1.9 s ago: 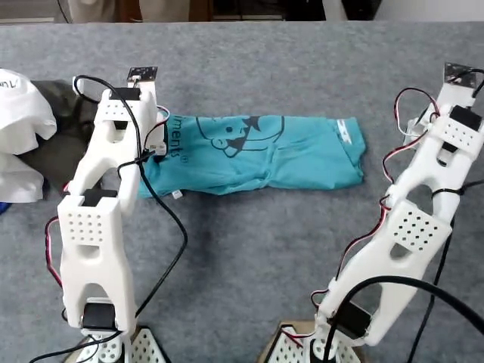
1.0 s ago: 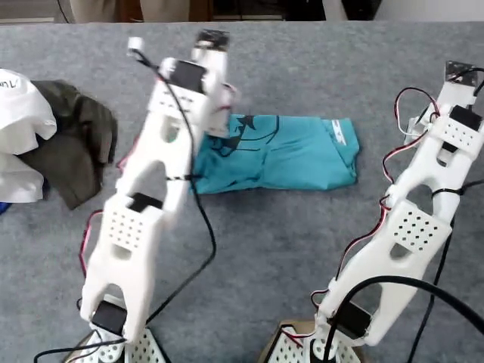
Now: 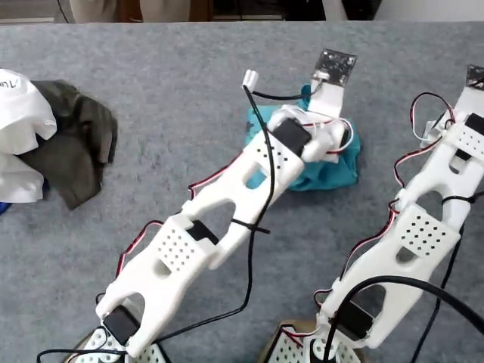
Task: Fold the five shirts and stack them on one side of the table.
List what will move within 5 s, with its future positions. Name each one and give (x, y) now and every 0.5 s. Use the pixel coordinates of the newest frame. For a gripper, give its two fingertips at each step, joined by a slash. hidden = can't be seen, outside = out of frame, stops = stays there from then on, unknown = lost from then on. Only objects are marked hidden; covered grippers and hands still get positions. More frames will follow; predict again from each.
left gripper: (323, 160)/(318, 157) (282, 147)/(273, 145) (242, 134)/(229, 132) (217, 137)/(205, 136) (204, 150)/(196, 150) (202, 155)/(194, 155) (202, 158)/(195, 158) (203, 161)/(196, 161) (225, 152)/(219, 152) (248, 143)/(242, 143) (253, 136)/(245, 134)
right gripper: (424, 144)/(430, 147) (381, 131)/(388, 132) (339, 118)/(346, 116) (335, 132)/(342, 127) (356, 162)/(363, 155) (361, 173)/(367, 166) (362, 180)/(367, 173) (362, 186)/(368, 180) (356, 162)/(361, 159) (349, 139)/(355, 138) (356, 134)/(364, 133)

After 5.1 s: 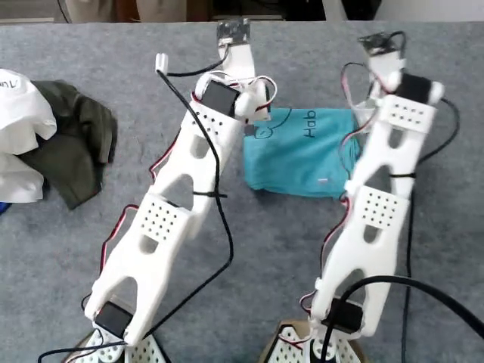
teal printed shirt: (300, 152) (300, 152) (299, 154) (298, 154) (297, 153) (297, 153) (297, 152) (340, 135) (343, 140) stops
left gripper: (253, 135)/(245, 132) (265, 150)/(256, 148) (263, 186)/(256, 185) (262, 164)/(254, 163) (252, 152)/(244, 151) (237, 148)/(228, 147) (222, 144)/(213, 142) (215, 140)/(205, 138) (206, 144)/(194, 143) (159, 227)/(147, 227) (138, 258)/(128, 260)
right gripper: (358, 135)/(366, 132) (364, 147)/(371, 145) (349, 182)/(355, 181) (362, 165)/(369, 164) (359, 160)/(367, 159) (346, 163)/(354, 163) (333, 166)/(340, 166) (383, 139)/(389, 141) (383, 142)/(391, 144) (416, 130)/(424, 133) (390, 149)/(399, 149)

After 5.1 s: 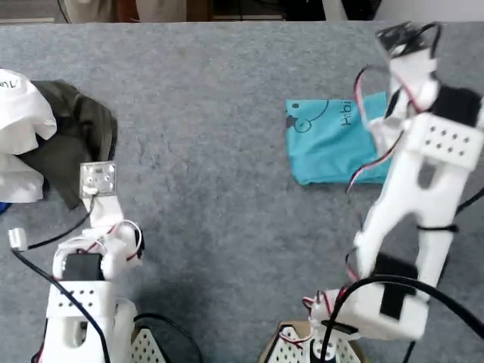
left gripper: (136, 261)/(126, 263) (142, 263)/(132, 265) (143, 263)/(133, 265) (143, 263)/(133, 265) (143, 263)/(133, 265) (143, 263)/(133, 265) (143, 263)/(133, 265) (166, 265)/(156, 265) (106, 175)/(89, 180) (20, 129)/(0, 155) (8, 115)/(0, 127)
right gripper: (382, 155)/(391, 154) (333, 218)/(341, 216) (319, 231)/(327, 229) (318, 231)/(326, 229) (318, 231)/(326, 229) (318, 231)/(326, 229) (318, 231)/(326, 229) (318, 231)/(326, 229) (315, 219)/(323, 217) (298, 236)/(306, 233) (298, 237)/(306, 234)

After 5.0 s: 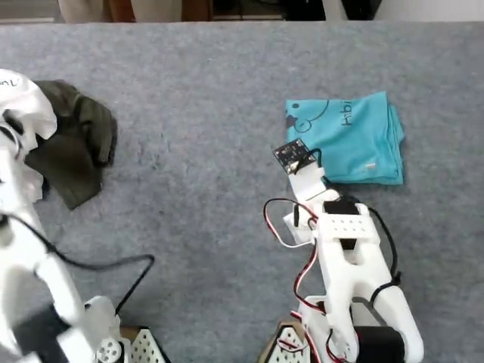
white printed shirt: (18, 134) (29, 135) (94, 160) (184, 201) (191, 208) (191, 208) (191, 208) (190, 208) (186, 205) (172, 199) (157, 194)
left gripper: (8, 115)/(0, 127) (39, 113)/(31, 119) (123, 139)/(116, 139) (209, 175)/(192, 167) (198, 159)/(168, 153) (217, 148)/(194, 153) (221, 167)/(211, 167) (183, 144)/(174, 144) (152, 144)/(143, 145) (116, 145)/(108, 146) (81, 146)/(74, 147)
right gripper: (298, 237)/(306, 234) (298, 237)/(306, 234) (298, 237)/(306, 234) (305, 229)/(313, 226) (307, 220)/(316, 217) (290, 227)/(299, 223) (290, 228)/(299, 225) (289, 230)/(298, 226) (285, 234)/(294, 229) (272, 230)/(280, 225) (260, 226)/(266, 221)

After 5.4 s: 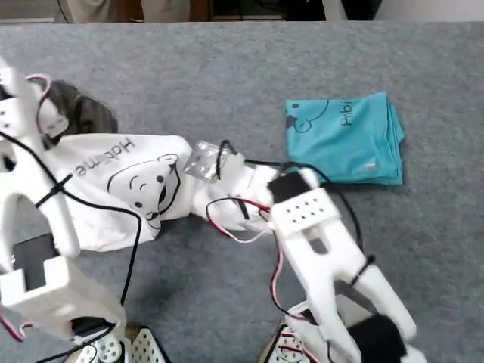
white printed shirt: (145, 189) (143, 192) (141, 194) (143, 197) (160, 201) (177, 205) (189, 206) (179, 196) (170, 185) (172, 189) (174, 193)
left gripper: (52, 147)/(46, 148) (38, 169)/(32, 171) (25, 192)/(19, 195) (17, 210)/(10, 214) (32, 213)/(24, 217) (47, 216)/(38, 220) (62, 211)/(53, 216) (78, 179)/(70, 184) (94, 147)/(87, 151) (106, 172)/(94, 162) (118, 196)/(102, 173)
right gripper: (250, 223)/(256, 218) (252, 205)/(258, 200) (254, 187)/(260, 182) (261, 172)/(267, 167) (288, 168)/(295, 163) (315, 165)/(322, 158) (330, 160)/(337, 153) (297, 149)/(304, 143) (264, 138)/(271, 133) (262, 153)/(269, 148) (260, 168)/(268, 163)

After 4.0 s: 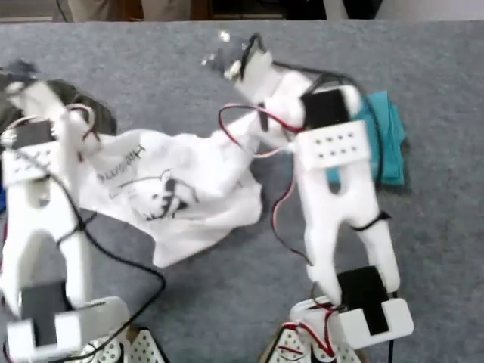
white printed shirt: (170, 185) (172, 189) (174, 193) (175, 196) (174, 195) (172, 194) (172, 193) (162, 185) (158, 182) stops
left gripper: (94, 147)/(87, 151) (106, 172)/(94, 162) (118, 196)/(102, 173) (127, 210)/(107, 180) (125, 185)/(103, 174) (123, 159)/(100, 168) (125, 159)/(114, 164) (125, 115)/(118, 119) (137, 97)/(123, 108) (151, 82)/(128, 101) (158, 93)/(133, 108)
right gripper: (264, 138)/(271, 133) (262, 153)/(269, 148) (260, 168)/(268, 163) (259, 180)/(266, 175) stops

